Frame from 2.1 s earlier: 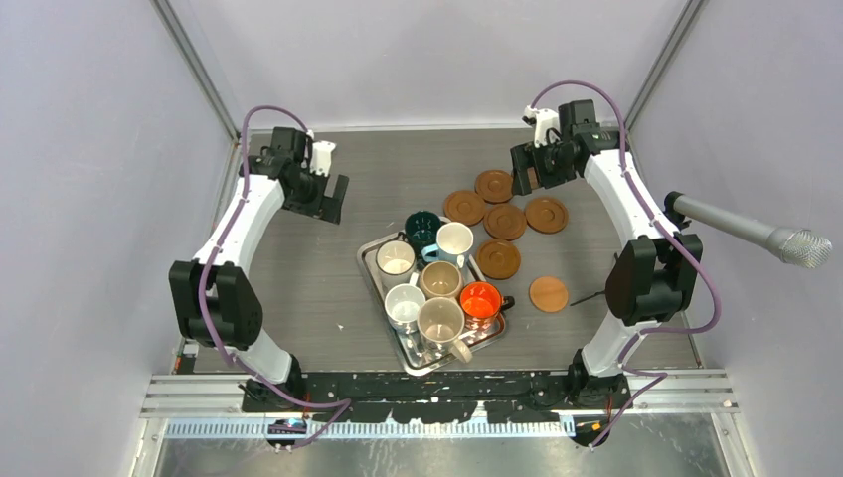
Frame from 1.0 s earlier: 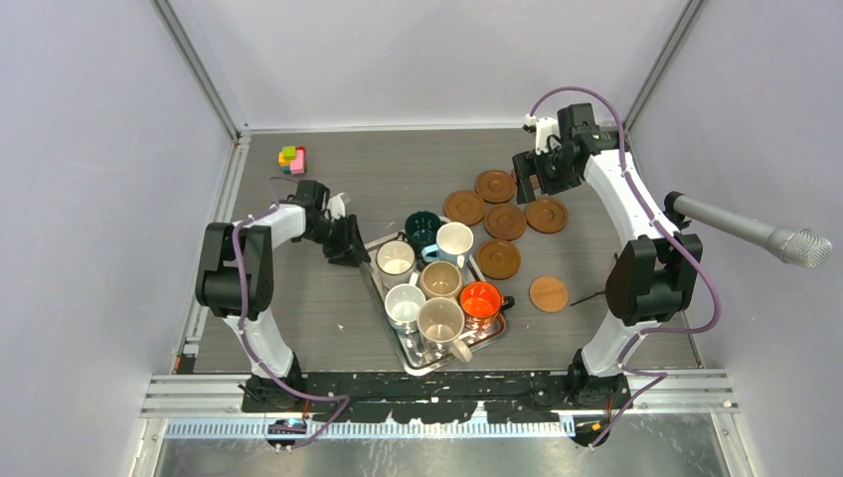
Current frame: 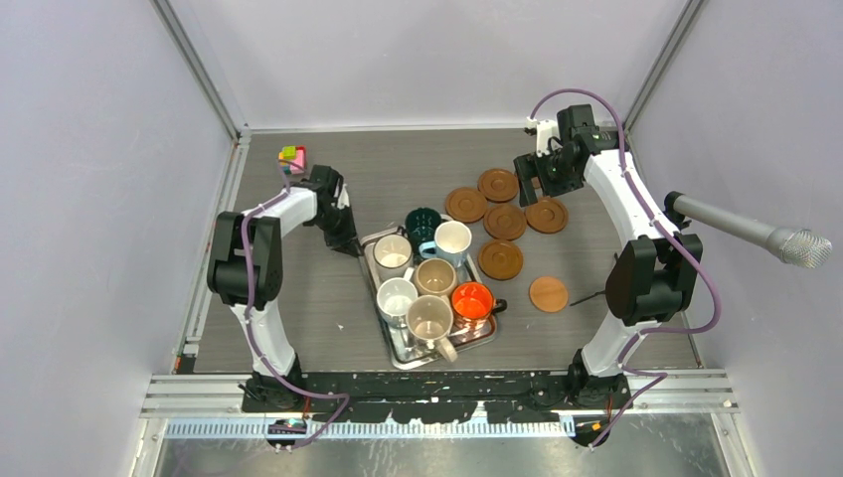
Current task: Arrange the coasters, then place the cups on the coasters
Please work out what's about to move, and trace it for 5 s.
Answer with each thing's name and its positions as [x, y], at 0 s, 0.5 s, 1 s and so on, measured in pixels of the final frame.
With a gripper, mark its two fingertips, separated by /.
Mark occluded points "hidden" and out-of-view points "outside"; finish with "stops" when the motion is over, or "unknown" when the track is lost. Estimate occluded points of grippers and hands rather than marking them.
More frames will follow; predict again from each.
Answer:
metal tray: [424, 294] [391, 274] [355, 253] stops
cream mug with black rim: [393, 253] [360, 235] [325, 211] [320, 208] [320, 208] [320, 208] [320, 208] [320, 208] hidden hidden [320, 208]
dark green mug: [423, 225] [393, 210] [360, 191] [354, 188] [354, 188] [354, 188] [354, 188] [354, 188] [354, 188] [354, 188] hidden
light blue mug: [450, 241] [418, 228] [380, 209] stops
white mug: [396, 299] [358, 277] [317, 250] [314, 248] [314, 248] [314, 248] [314, 248] [314, 248] hidden hidden hidden
tan mug: [436, 278] [399, 261] [358, 240] stops
large beige mug: [431, 321] [383, 300] [334, 273] stops
orange mug: [474, 303] [432, 290] [385, 268] stops
brown wooden coaster: [545, 215] [545, 215] [545, 215] [545, 215] [545, 215] [545, 215] [545, 215] [548, 221] [555, 237] [562, 253] [562, 253]
dark walnut coaster: [532, 175] [532, 175] [532, 175] hidden hidden [532, 175] [532, 175] [532, 186] [532, 209] [528, 233] [526, 238]
robot's left gripper: [356, 253]/[358, 253] [330, 233]/[332, 232] [295, 203]/[296, 203] [265, 185]/[286, 189] [297, 124]/[330, 137] [400, 152]/[424, 175] [399, 158]/[424, 179] [399, 160]/[424, 181] [402, 167]/[427, 187] [412, 175]/[437, 194] [427, 181]/[451, 200]
robot's right gripper: [522, 204]/[551, 194] [522, 204]/[551, 194] [517, 209]/[545, 199] [513, 210]/[540, 200] [504, 189]/[530, 180] [506, 181]/[529, 173] [524, 173]/[539, 170] [533, 180]/[543, 177] [529, 219]/[538, 215] [505, 246]/[514, 242] [501, 189]/[516, 184]

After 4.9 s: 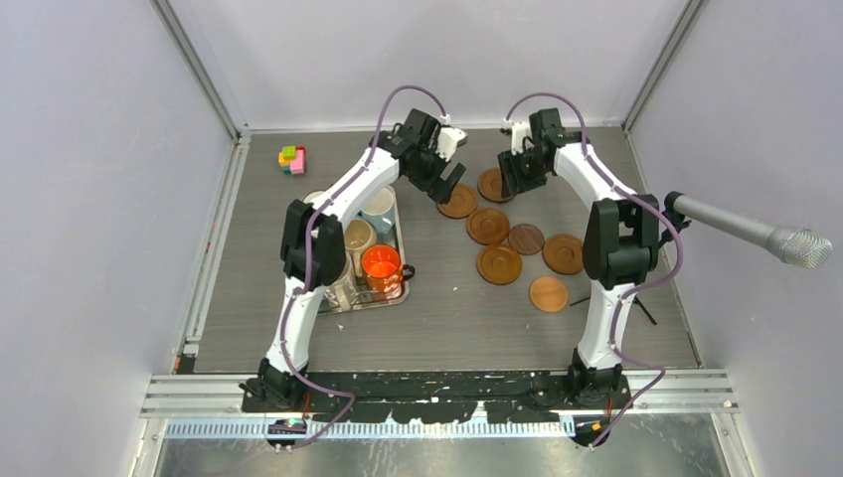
brown wooden coaster: [457, 200] [457, 200] [457, 200] [457, 200] [457, 200] [457, 200] [457, 200] [460, 200] [474, 198] [494, 194] [499, 195]
brown wooden coaster: [498, 184] [504, 188] [511, 191] [539, 194] [548, 196] stops
robot's left gripper: [426, 181]/[449, 200] [436, 191]/[458, 212] [440, 192]/[457, 213] [437, 188]/[455, 209] [436, 169]/[458, 191] [413, 161]/[439, 180] [402, 159]/[430, 177] [401, 160]/[429, 178] [395, 158]/[423, 176] stops
robot's right gripper: [503, 197]/[517, 192] [500, 185]/[517, 181] [512, 189]/[525, 185] [551, 194]/[565, 190] [540, 189]/[559, 183] [481, 182]/[501, 176] [457, 194]/[475, 187] [467, 199]/[480, 194] [478, 196]/[488, 192] [505, 192]/[516, 188] [502, 197]/[521, 191]

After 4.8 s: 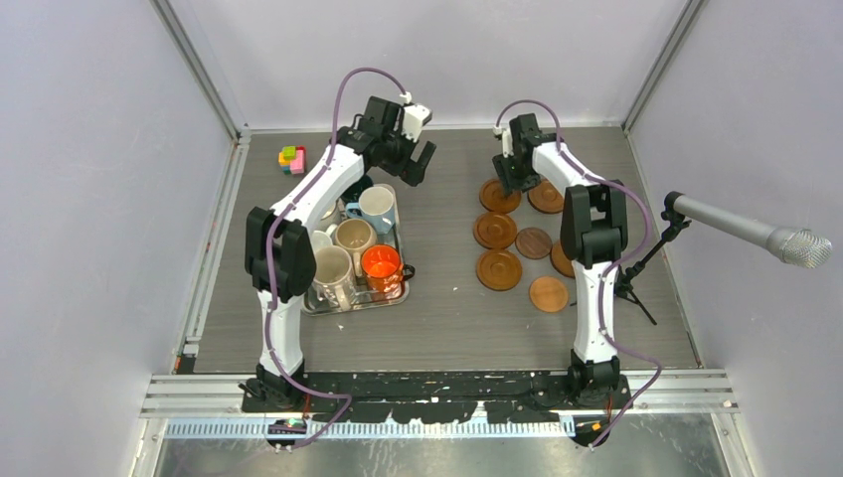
brown wooden coaster: [495, 231] [495, 231] [490, 233] [477, 238] [466, 231] [454, 217] [443, 204] [440, 200] [440, 200] [440, 200] hidden
brown wooden coaster: [499, 270] [499, 270] [499, 271] [499, 274] [499, 275] [499, 275] [499, 275] [499, 276] [499, 276] [499, 277] [482, 266]
robot's left gripper: [394, 160]/[422, 178] [393, 161]/[422, 179] [391, 157]/[420, 175] [387, 152]/[417, 171] [373, 156]/[404, 173] [366, 153]/[398, 170] [370, 153]/[401, 171] [430, 177]/[454, 203] [481, 231]/[497, 260] [486, 245]/[500, 273] [473, 248]/[483, 264]
robot's right gripper: [507, 196]/[522, 191] [500, 193]/[519, 186] [502, 220]/[521, 213] [493, 235]/[506, 229] [454, 219]/[464, 214] [448, 199]/[458, 195] [447, 191]/[465, 184] [507, 189]/[528, 184] [534, 239]/[553, 235] [530, 237]/[548, 233] [529, 238]/[545, 235]

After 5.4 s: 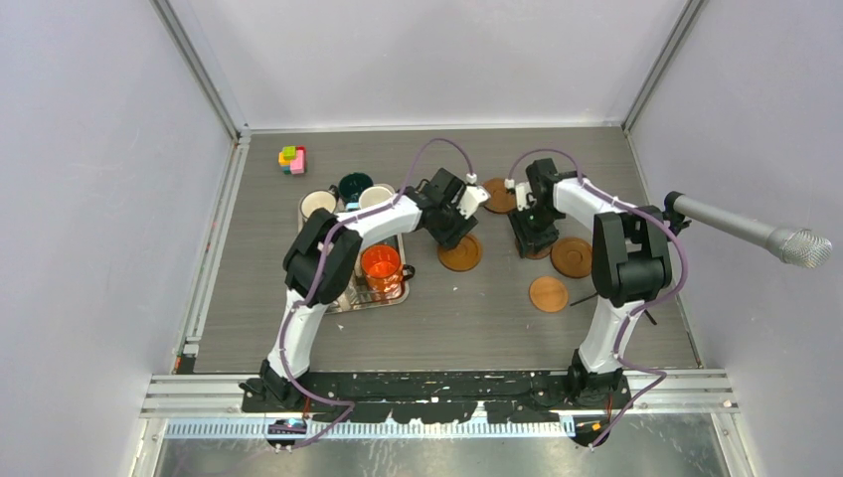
brown wooden coaster: [572, 257] [572, 257] [572, 257] [573, 258] [574, 258] [568, 260] [551, 254] [538, 244] stops
dark walnut coaster: [533, 242] [517, 274] [513, 285] [511, 290] stops
robot's left gripper: [445, 232]/[456, 245] [431, 225]/[443, 237] [430, 226]/[441, 236] [433, 228]/[444, 238] [448, 227]/[458, 235] [442, 225]/[459, 242] [426, 223]/[441, 239] [436, 230]/[447, 242] [451, 238]/[461, 250] [456, 237]/[467, 247] [464, 234]/[474, 243]
robot's right gripper: [522, 256]/[534, 252] [501, 288]/[511, 282] [496, 315]/[502, 306] [519, 268]/[534, 259] [564, 263]/[574, 259] [556, 260]/[566, 256] [533, 249]/[541, 246] [522, 237]/[531, 234] [525, 240]/[533, 237] [527, 248]/[535, 245] [530, 255]/[537, 252]

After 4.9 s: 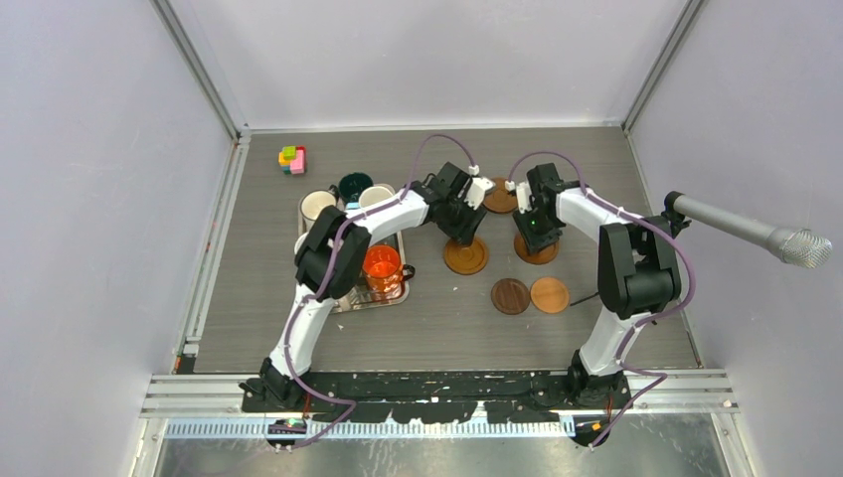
dark walnut coaster: [510, 295] [510, 295] [510, 295] [511, 296] [503, 301] [494, 307] [485, 313] stops
robot's left gripper: [461, 234]/[472, 243] [468, 230]/[483, 243] [466, 237]/[479, 261] [506, 283]/[507, 301] [501, 289]/[501, 302] [483, 303]/[480, 316] [470, 282]/[470, 299] [464, 269]/[466, 292] [451, 242]/[457, 268] stops
robot's right gripper: [529, 254]/[536, 251] [528, 258]/[539, 253] [539, 271]/[548, 265] [552, 304]/[558, 299] [555, 307]/[561, 301] [550, 314]/[555, 309] [545, 332]/[549, 326] [549, 294]/[564, 281] [549, 291]/[561, 281] [550, 302]/[557, 295] [546, 314]/[553, 307]

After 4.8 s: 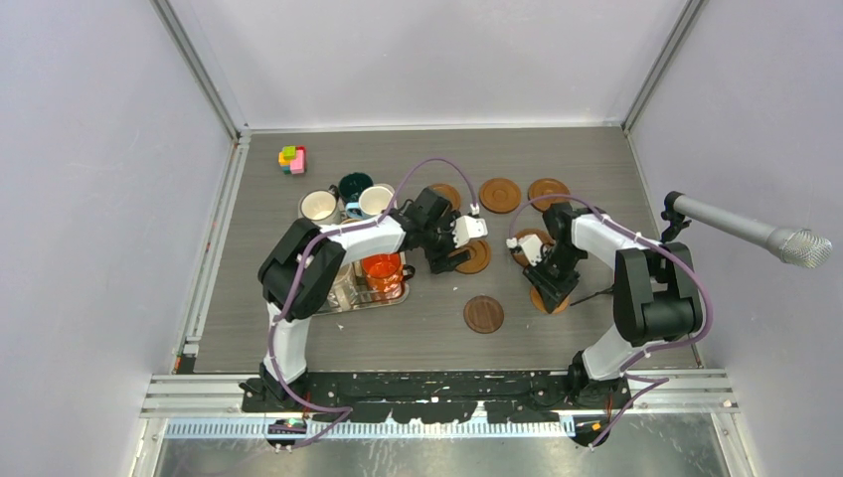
robot's left gripper: [449, 244]/[454, 268] [450, 243]/[455, 268] [449, 243]/[455, 267] [449, 242]/[455, 267] [452, 241]/[458, 264] [452, 240]/[458, 266] [473, 271]/[476, 296] [480, 290]/[483, 307] [484, 283]/[486, 297] [482, 275]/[485, 290] [476, 249]/[483, 277]
robot's right gripper: [548, 311]/[554, 305] [544, 292]/[556, 283] [549, 286]/[561, 276] [548, 296]/[560, 287] [542, 301]/[555, 292] [537, 299]/[552, 290] [537, 289]/[552, 279] [540, 288]/[556, 279] [540, 287]/[556, 279] [540, 286]/[556, 278] [529, 252]/[545, 245]

